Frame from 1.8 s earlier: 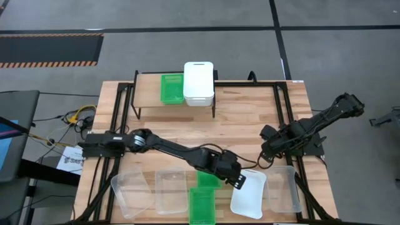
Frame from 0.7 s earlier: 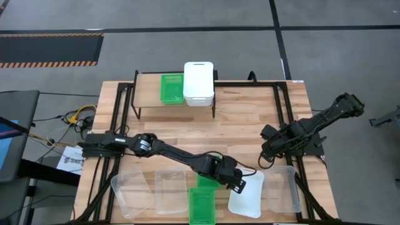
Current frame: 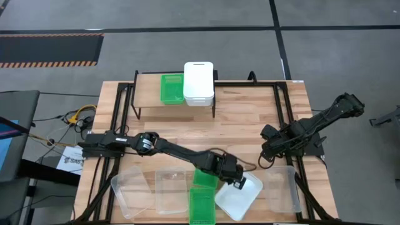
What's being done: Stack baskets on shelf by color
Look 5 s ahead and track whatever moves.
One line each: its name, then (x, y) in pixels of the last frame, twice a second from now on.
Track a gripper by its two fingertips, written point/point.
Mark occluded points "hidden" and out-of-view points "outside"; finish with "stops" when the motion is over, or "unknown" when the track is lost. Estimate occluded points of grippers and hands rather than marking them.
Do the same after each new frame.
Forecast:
white plastic basket: (239, 196) (235, 167) (223, 122) (202, 73) (192, 65) (196, 71) (198, 75) (198, 76) stops
robot's left gripper: (233, 177)/(234, 177) (226, 157)/(226, 157) (215, 107)/(215, 107) (188, 59)/(188, 59) (181, 58)/(181, 58) (184, 61)/(184, 61) (184, 63)/(184, 63) (183, 62)/(189, 62) (196, 41)/(197, 42) (202, 49)/(202, 49) (201, 49)/(201, 49)
robot's right gripper: (269, 145)/(270, 143) (277, 136)/(278, 134) (277, 131)/(278, 130) (274, 132)/(275, 131) stops

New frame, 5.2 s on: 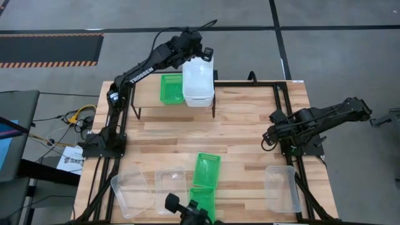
robot's left gripper: (200, 44)/(200, 44) (206, 55)/(206, 55) (206, 47)/(206, 47) (200, 50)/(200, 50) (204, 51)/(204, 51) (185, 117)/(191, 122) (163, 152)/(172, 155) (195, 144)/(203, 148) (194, 152)/(201, 155) (194, 160)/(201, 163) (199, 162)/(200, 162)

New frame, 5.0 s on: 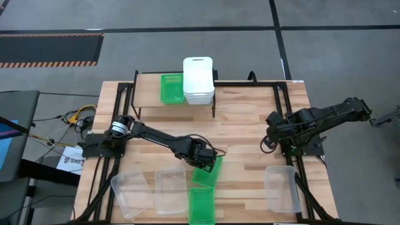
green plastic basket: (208, 170) (216, 159) (177, 96) (161, 69) (171, 74) (171, 76) (171, 79) (173, 80) (174, 81) (174, 85) (174, 87)
robot's left gripper: (199, 162)/(200, 162) (208, 148)/(208, 148) (169, 81)/(169, 81) (144, 61)/(144, 61) (161, 71)/(161, 71) (161, 73)/(161, 73) (161, 76)/(161, 76) (165, 78)/(165, 78) (163, 78)/(163, 78) (163, 78)/(166, 78) (169, 98)/(175, 99)

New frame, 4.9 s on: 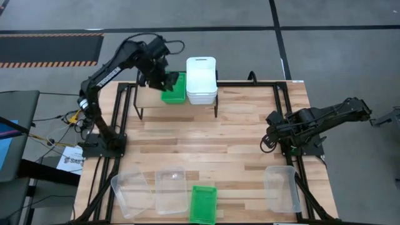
green plastic basket: (203, 205) (203, 205) (203, 205) (203, 205) (204, 195) (204, 179) (205, 163) (196, 133) (179, 93) (169, 71) (169, 81)
robot's left gripper: (167, 91)/(173, 91) (197, 128)/(201, 133) (210, 157)/(212, 165) (205, 175)/(205, 185) (204, 181)/(203, 191) (206, 178)/(206, 178) (208, 156)/(208, 156) (188, 107)/(188, 107) (162, 64)/(162, 64) (168, 55)/(168, 55) (169, 66)/(169, 66)

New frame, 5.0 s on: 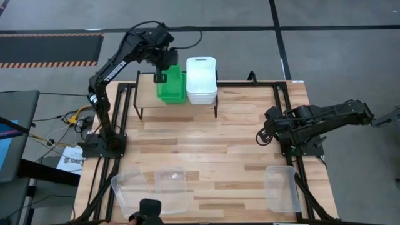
robot's left gripper: (169, 66)/(169, 66) (171, 67)/(171, 67) (170, 60)/(171, 67) (178, 47)/(178, 47) (182, 52)/(182, 52) (180, 63)/(180, 63) (186, 64)/(186, 64) (167, 125)/(170, 130) (177, 151)/(180, 160) (173, 159)/(175, 168) (173, 164)/(173, 172)

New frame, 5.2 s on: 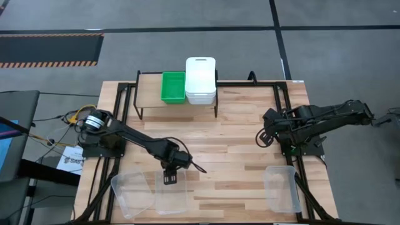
clear plastic container: (171, 191) (172, 177) (173, 163) (173, 139) (166, 144) (159, 158) (168, 156) stops
robot's left gripper: (172, 168)/(172, 173) (177, 160)/(177, 160) (176, 143)/(176, 143) (174, 115)/(174, 115) (166, 123)/(166, 123) (165, 139)/(165, 139) (171, 130)/(172, 138) (177, 165)/(175, 175) (172, 170)/(171, 181) (170, 172)/(170, 179) (173, 174)/(173, 174)

